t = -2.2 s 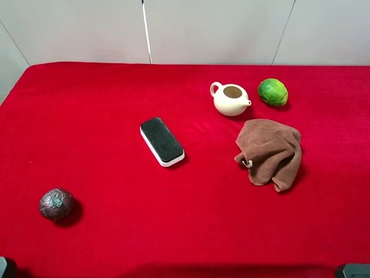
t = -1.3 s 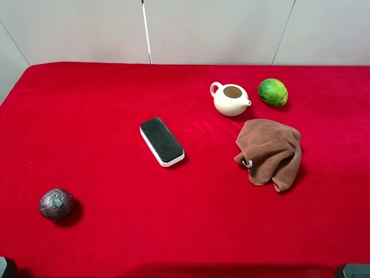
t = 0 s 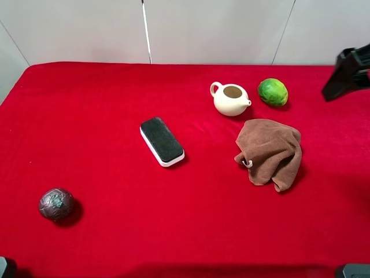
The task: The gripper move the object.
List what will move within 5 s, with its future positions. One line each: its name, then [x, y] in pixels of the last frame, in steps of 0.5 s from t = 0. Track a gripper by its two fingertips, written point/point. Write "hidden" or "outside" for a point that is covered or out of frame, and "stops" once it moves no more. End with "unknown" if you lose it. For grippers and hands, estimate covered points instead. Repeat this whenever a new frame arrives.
brown cloth: [270, 153] [270, 153] [271, 153] [271, 154] [273, 154] [275, 155] [279, 152] [284, 147] [290, 141] [297, 131] [297, 117]
black robot gripper: [326, 101]/[356, 86] [301, 116]/[333, 103] [276, 132]/[310, 121] [257, 145]/[290, 136] [262, 149]/[283, 143] [268, 153]/[276, 149] [275, 150]/[278, 148] [282, 145]/[286, 142] [290, 139]/[294, 137] [298, 127]/[301, 125] [299, 112]/[303, 110]

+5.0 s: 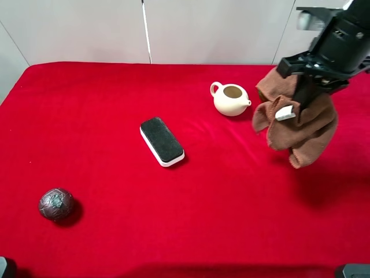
brown cloth: [297, 117] [257, 83] [190, 79] [125, 78] [79, 91] [63, 109] [65, 127] [70, 143] [72, 149] stops
black robot gripper: [299, 112]/[303, 110] [257, 79]/[261, 77] [190, 72]/[194, 70] [124, 69]/[128, 66] [77, 83]/[82, 80] [61, 106]/[65, 104] [63, 129]/[67, 127] [68, 147]/[72, 145] [65, 156]/[80, 147] [56, 161]/[94, 138] [54, 155]/[95, 129]

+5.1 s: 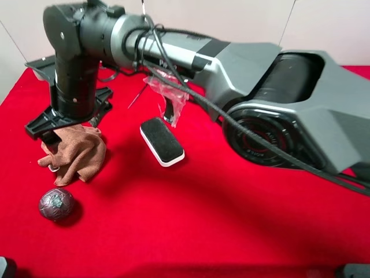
black robot gripper: [54, 153]/[94, 127] [63, 127]/[104, 101] [76, 95]/[118, 72] [109, 74]/[151, 52] [170, 70]/[210, 50] [241, 83]/[277, 64] [308, 98]/[339, 81] outside outside outside outside

